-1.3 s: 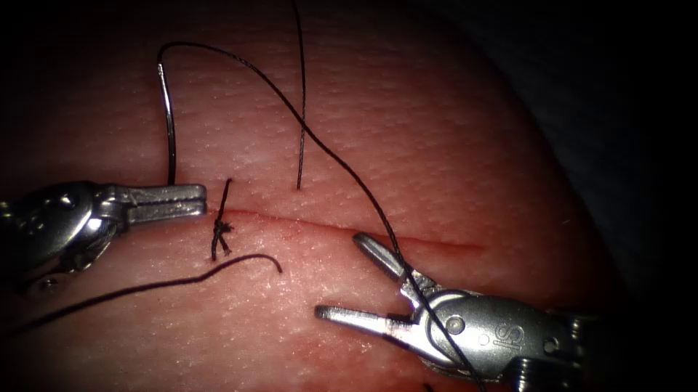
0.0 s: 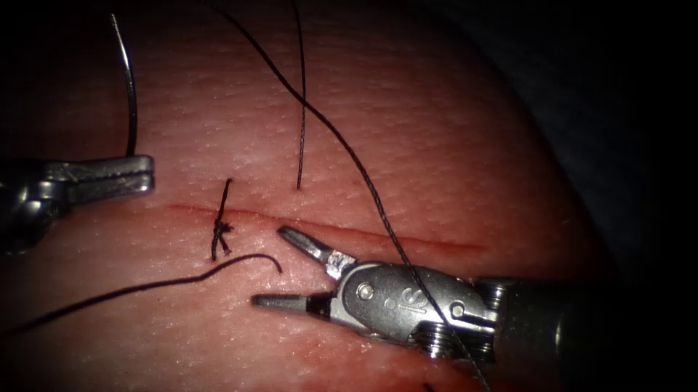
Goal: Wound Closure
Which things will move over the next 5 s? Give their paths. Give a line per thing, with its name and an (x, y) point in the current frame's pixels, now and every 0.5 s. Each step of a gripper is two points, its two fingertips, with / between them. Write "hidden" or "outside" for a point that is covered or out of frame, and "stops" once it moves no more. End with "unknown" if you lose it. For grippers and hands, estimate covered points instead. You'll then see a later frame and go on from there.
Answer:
curved suture needle: (128, 94) (106, 97) (84, 101) (65, 104) stops
black suture thread: (281, 189) (286, 192) (291, 194) (296, 197) (294, 204) (288, 209) (281, 211) (286, 213) (300, 211) (295, 216) (285, 220)
left gripper: (153, 163)/(153, 183) (122, 156)/(122, 177) (90, 149)/(90, 170) (63, 143)/(63, 164) (54, 142)/(54, 163) (55, 141)/(55, 162) stops
right gripper: (279, 230)/(252, 301) outside outside outside (252, 339)/(245, 391) (252, 314)/(247, 353) (251, 283)/(248, 305) (234, 309)/(232, 324) (209, 367)/(208, 375) (250, 350)/(245, 391) (303, 258)/(287, 332)

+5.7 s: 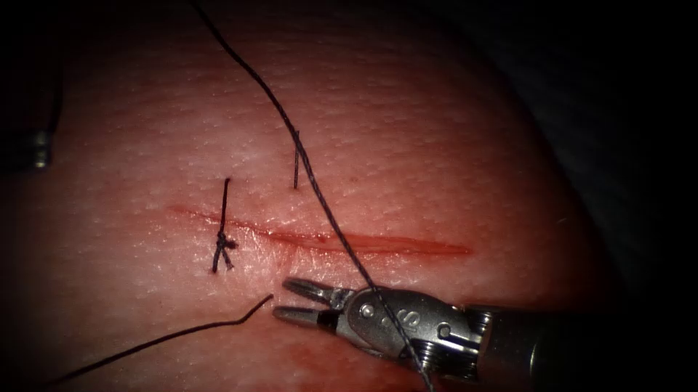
curved suture needle: (56, 105) hidden hidden hidden hidden hidden hidden hidden hidden hidden (147, 40)
black suture thread: (274, 222) (246, 223) (233, 223) (233, 222) (228, 223) (203, 228) (177, 232) (153, 243) (156, 247) (212, 225) (294, 207)
left gripper: (49, 139)/(49, 161) outside outside outside outside outside outside outside outside outside (143, 86)/(140, 107)
right gripper: (284, 283)/(274, 313) (341, 189)/(313, 233) (333, 142)/(296, 182) (294, 134)/(267, 157) (283, 133)/(276, 144) (301, 115)/(281, 139) (319, 96)/(286, 134) (341, 99)/(302, 149) (355, 113)/(317, 166) (389, 127)/(353, 179) (474, 143)/(441, 193)

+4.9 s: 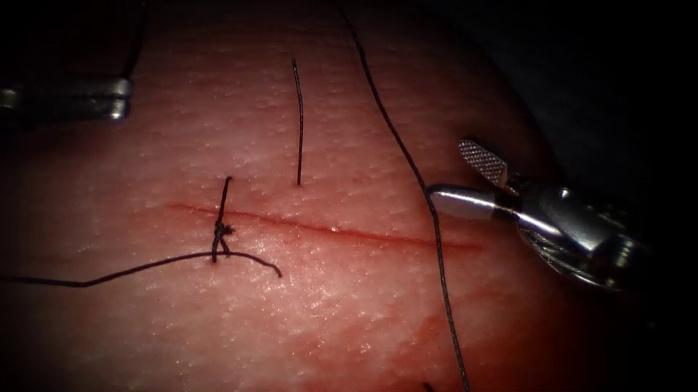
curved suture needle: (137, 41) (185, 36) (233, 30) (231, 49) (195, 83) stops
black suture thread: (294, 207) (294, 207) (294, 207) (297, 200) (300, 189) stops
left gripper: (131, 87)/(128, 109) (190, 81)/(187, 98) (249, 74)/(247, 88) outside outside outside outside (131, 196)/(115, 306) (134, 217)/(116, 341) (115, 226)/(104, 355) (125, 287)/(123, 310)
right gripper: (461, 143)/(429, 193) (524, 144)/(491, 195) (588, 146)/(554, 196) (605, 145)/(570, 195) (591, 142)/(555, 193) (538, 130)/(503, 191) (486, 118)/(451, 190) (433, 107)/(399, 188) (422, 135)/(390, 213) (420, 144)/(389, 223) (420, 148)/(387, 228)

